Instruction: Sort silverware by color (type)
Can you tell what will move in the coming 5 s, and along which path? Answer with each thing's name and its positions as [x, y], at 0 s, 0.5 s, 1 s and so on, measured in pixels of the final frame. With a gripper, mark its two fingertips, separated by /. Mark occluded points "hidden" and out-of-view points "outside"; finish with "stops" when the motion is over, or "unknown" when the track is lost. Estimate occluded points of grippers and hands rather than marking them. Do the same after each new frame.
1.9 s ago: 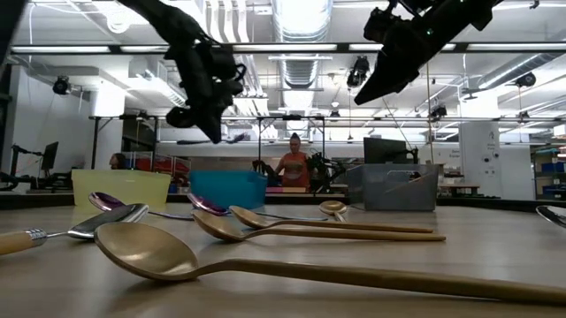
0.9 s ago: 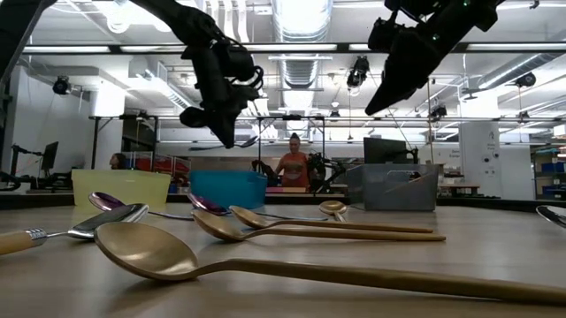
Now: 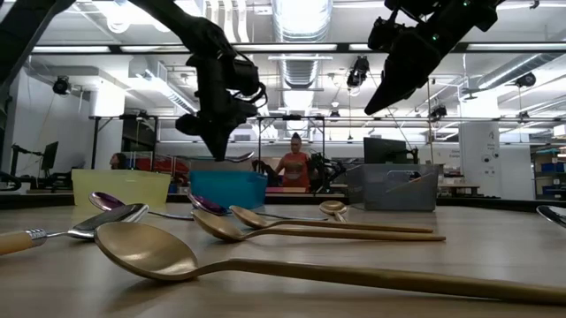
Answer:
dark metallic spoon: [218, 159] [218, 170] hidden hidden hidden hidden hidden hidden hidden hidden hidden
robot's left gripper: [217, 160]/[217, 160] [215, 169]/[215, 169] [216, 170]/[217, 169] [231, 147]/[232, 147] [232, 86]/[232, 85] [191, 78]/[190, 77] [187, 70]/[186, 68] [193, 68]/[193, 66] [195, 67]/[195, 65] [196, 68]/[195, 67] [201, 62]/[200, 60]
robot's right gripper: [366, 112]/[366, 113] [366, 112]/[366, 114] [366, 112]/[366, 114] [366, 112]/[366, 114] [358, 105]/[359, 107] [350, 101]/[353, 105] [323, 101]/[326, 105] [315, 152]/[313, 152] [321, 174]/[318, 173] [327, 198]/[324, 195] [334, 226]/[331, 223]

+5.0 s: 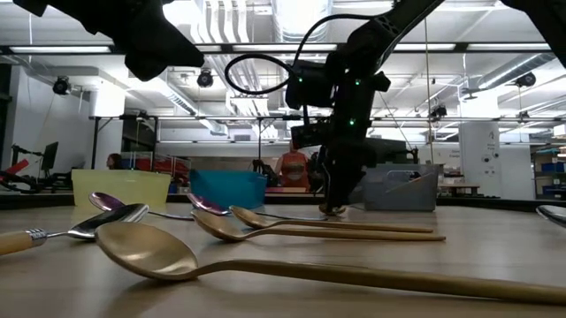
gold spoon: [334, 211] [330, 211] [312, 182] [301, 154] [299, 149] [298, 146] [296, 147] [279, 122] [257, 93] [239, 74] [220, 54]
robot's left gripper: [201, 62]/[200, 60] [203, 63]/[203, 61] [207, 63]/[207, 61] [212, 63]/[212, 61] [254, 107]/[261, 101] [292, 140]/[301, 136] [299, 147]/[300, 146] [292, 122]/[292, 122] [234, 81]/[234, 81] [217, 44]/[217, 44] [225, 55]/[225, 55]
robot's right gripper: [334, 226]/[331, 223] [327, 205]/[327, 205] [317, 158]/[317, 158] [314, 119]/[314, 119] [313, 113]/[313, 113] [312, 109]/[312, 109] [312, 109]/[312, 109] [308, 98]/[309, 98] [320, 51]/[320, 53] [316, 53]/[318, 57] [281, 54]/[284, 63]

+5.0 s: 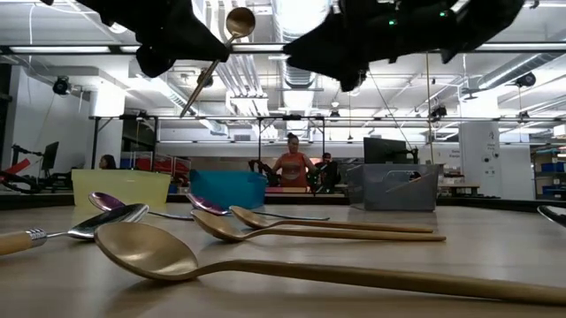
gold spoon: [220, 54] [222, 56] [222, 56] [226, 62] [241, 64] [242, 68] [240, 71] [222, 67] [167, 109] [141, 129] [135, 132]
robot's left gripper: [225, 55]/[225, 55] [227, 58]/[227, 58] [228, 57]/[228, 57] [226, 62]/[228, 58] [231, 66]/[238, 62] [247, 73]/[252, 73] [249, 72]/[250, 72] [227, 73]/[227, 73] [168, 119]/[168, 119] [142, 140]/[142, 139] [131, 137]/[131, 137]
robot's right gripper: [281, 54]/[284, 63] [238, 29]/[242, 37] [230, 25]/[231, 26] [236, 35]/[237, 36] [255, 42]/[255, 42] [256, 45]/[257, 45] [258, 49]/[262, 52] [269, 36]/[282, 45] [340, 68]/[348, 69] [371, 115]/[374, 113] [372, 122]/[375, 121]

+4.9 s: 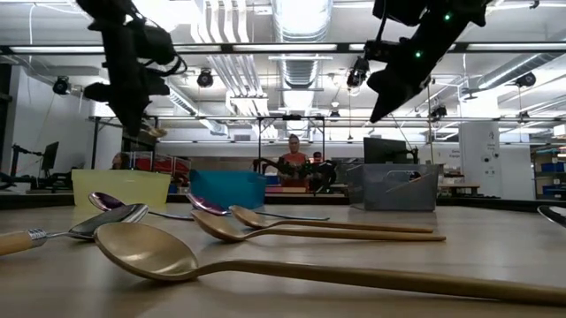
gold spoon: [136, 128] [131, 147] [129, 156] hidden hidden hidden hidden hidden hidden hidden hidden
robot's left gripper: [132, 136]/[132, 136] [130, 154]/[130, 154] [128, 164]/[128, 164] [126, 175]/[127, 175] [125, 180]/[126, 180] [124, 169]/[128, 171] [205, 87]/[208, 85] outside outside outside [214, 1]/outside
robot's right gripper: [372, 122]/[375, 120] [371, 121]/[373, 120] [370, 120]/[372, 119] [371, 123]/[374, 122] [370, 125]/[372, 123] [367, 123]/[369, 122] [365, 122]/[368, 125] [428, 81]/[435, 91] outside [441, 131]/[446, 136] [314, 152]/[317, 154]

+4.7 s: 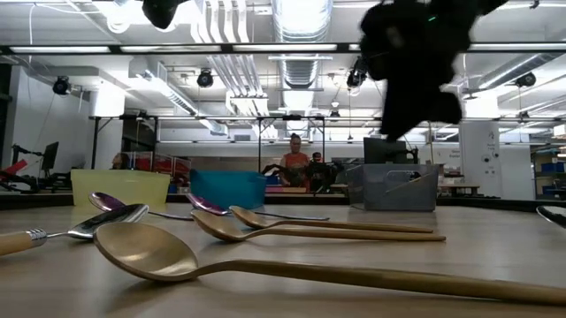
iridescent purple spoon: [246, 211] [246, 211] [246, 211] [248, 210] [255, 208] [273, 129] [278, 66] [269, 48] [267, 46] [252, 63] [243, 71]
robot's left gripper: outside [214, 2]/outside [214, 5]/outside [214, 5]/[214, 0] [213, 10]/[214, 4] [211, 26]/[212, 19] [229, 42]/[234, 31] [250, 36]/[259, 24] [254, 25]/[255, 24] [247, 36]/[247, 36] [238, 48]/[238, 48]
robot's right gripper: [378, 137]/[382, 142] [274, 154]/[277, 155] [235, 181]/[245, 180] [237, 229]/[246, 224] [245, 207]/[245, 207] [263, 119]/[263, 119] [266, 51]/[266, 51] [257, 36]/[258, 36] [258, 39]/[258, 40] [252, 57]/[261, 64] [231, 86]/[238, 95]

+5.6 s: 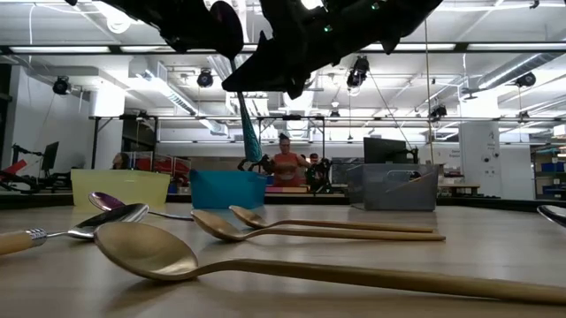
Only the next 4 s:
iridescent purple spoon: [236, 76] [245, 70] [253, 65] [258, 62] [261, 61] [262, 60] [262, 61] [263, 60] [254, 54]
robot's left gripper: [239, 46]/[239, 45] [240, 42]/[240, 40] [226, 40]/[227, 37] [227, 63]/[229, 59] [247, 80]/[256, 78] [257, 80]/[264, 79] [262, 78]/[263, 78] [264, 76]/[264, 76] [254, 69]/[254, 69]
robot's right gripper: [226, 87]/[226, 88] [228, 86]/[228, 86] [241, 71]/[241, 72] [252, 59]/[252, 59] [255, 62]/[255, 62] [257, 63]/[257, 64] [257, 64]/[257, 64] [254, 66]/[259, 71] [254, 59]/[263, 69]

